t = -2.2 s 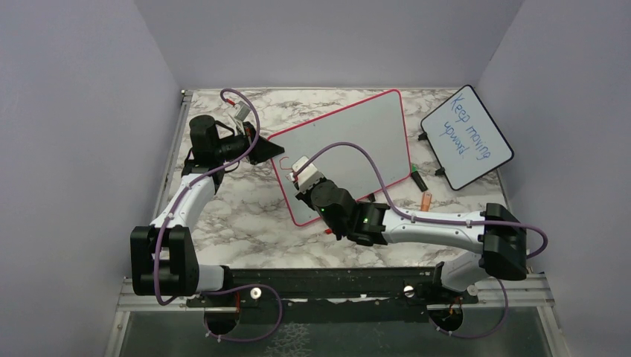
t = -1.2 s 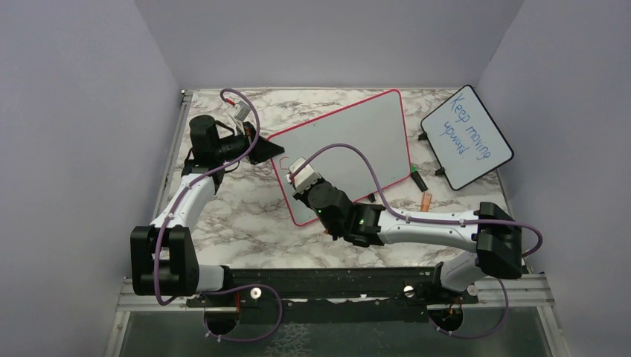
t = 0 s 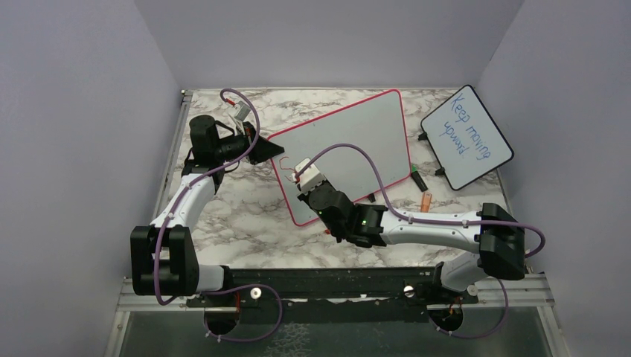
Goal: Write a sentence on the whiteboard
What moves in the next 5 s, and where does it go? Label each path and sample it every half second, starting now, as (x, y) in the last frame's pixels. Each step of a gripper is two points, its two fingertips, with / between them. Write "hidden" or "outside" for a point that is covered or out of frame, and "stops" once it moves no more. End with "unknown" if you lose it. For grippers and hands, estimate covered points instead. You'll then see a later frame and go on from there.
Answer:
white marker with red tip: hidden hidden hidden hidden (309, 181) (309, 181) (309, 181) (313, 179) (317, 174) stops
robot's right gripper: (310, 181)/(313, 179) (310, 182)/(313, 180) (310, 178)/(313, 176) (311, 174)/(314, 172) (313, 173)/(316, 172) (316, 177)/(319, 175) (316, 179)/(319, 177) (319, 175)/(322, 174) (318, 169)/(321, 167) stops

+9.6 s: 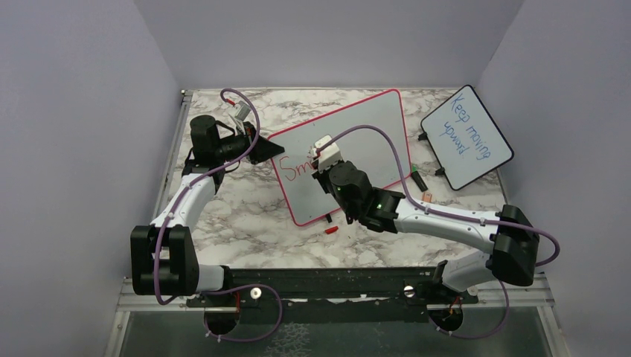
white marker with red tip: (320, 165) (322, 169) (324, 171) (328, 170) (331, 168) (328, 168) (327, 168) (327, 168) (328, 169) (329, 170) (333, 172)
robot's right gripper: (319, 163)/(322, 162) (321, 172)/(324, 170) (324, 175)/(327, 173) (326, 175)/(329, 173) (326, 166)/(329, 165) (326, 167)/(329, 165) (324, 167)/(327, 165) (323, 168)/(326, 166) (325, 170)/(328, 168) (331, 171)/(334, 169) (328, 175)/(331, 173)

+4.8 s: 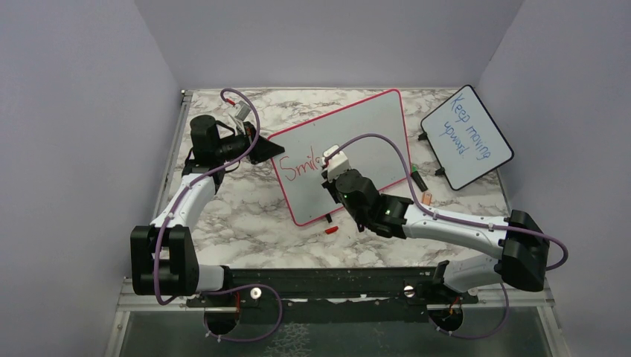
white marker with red tip: (330, 172) (337, 172) (344, 172) (350, 171) (347, 171) (346, 171) (347, 171) (348, 169) (350, 167) (350, 167) (344, 166)
robot's right gripper: (330, 175)/(333, 173) (329, 174)/(332, 172) (339, 173)/(342, 171) (347, 168)/(350, 166) (343, 167)/(346, 166) (342, 168)/(345, 166) (344, 167)/(347, 166) (345, 166)/(348, 165) (348, 163)/(351, 162) (349, 162)/(353, 160) (343, 161)/(346, 159)

